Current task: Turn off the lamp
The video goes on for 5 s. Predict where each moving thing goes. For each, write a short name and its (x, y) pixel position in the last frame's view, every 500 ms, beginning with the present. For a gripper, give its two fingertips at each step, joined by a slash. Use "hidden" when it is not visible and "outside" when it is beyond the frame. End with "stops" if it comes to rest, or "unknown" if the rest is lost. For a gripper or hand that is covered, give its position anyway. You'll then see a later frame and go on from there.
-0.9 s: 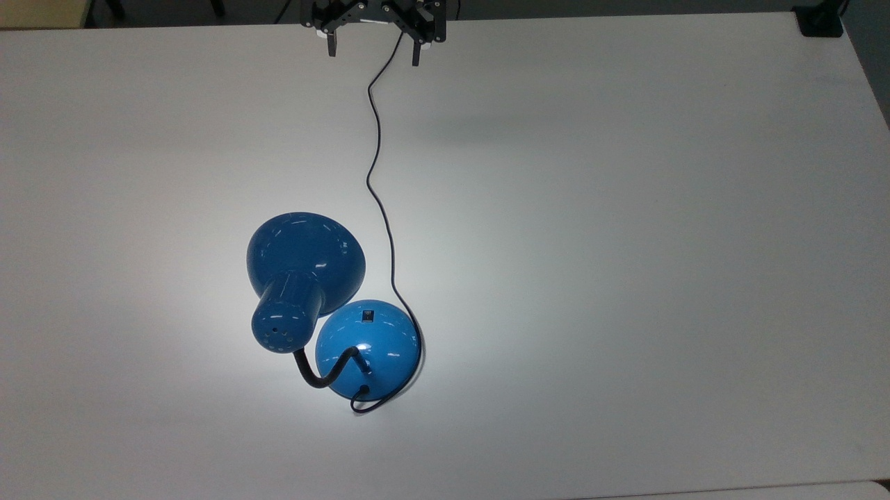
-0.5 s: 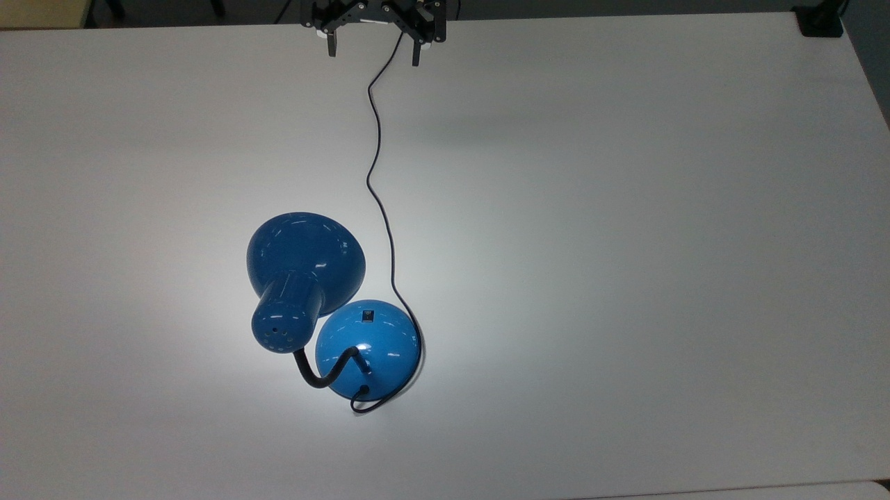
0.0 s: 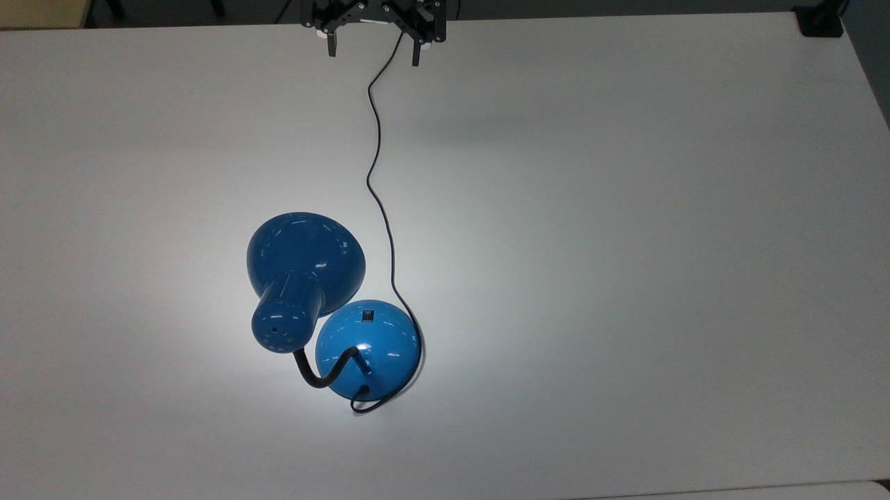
black robot gripper: (332, 56)/(416, 65) (352, 66)/(397, 68) (370, 69)/(379, 69) (373, 71)/(380, 71) (376, 91)/(383, 91) (379, 148)/(386, 148) (360, 216)/(367, 216) (360, 275)/(367, 275) (360, 298)/(367, 298) (359, 309)/(366, 309) (360, 314)/(367, 314)

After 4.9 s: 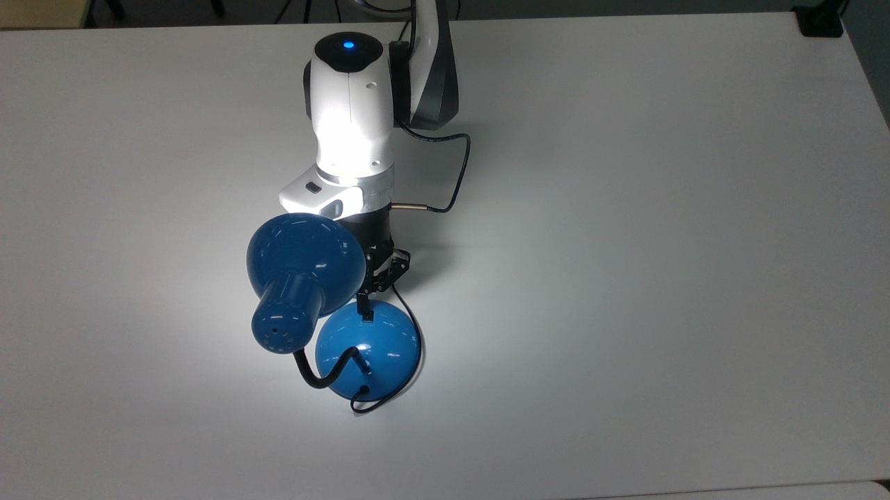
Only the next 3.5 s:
black robot gripper: (360, 314)/(367, 314) (360, 314)/(367, 314) (360, 314)/(367, 314) (360, 299)/(367, 299) (366, 208)/(376, 208) (364, 105)/(406, 108) (343, 56)/(420, 62) (335, 51)/(419, 58)

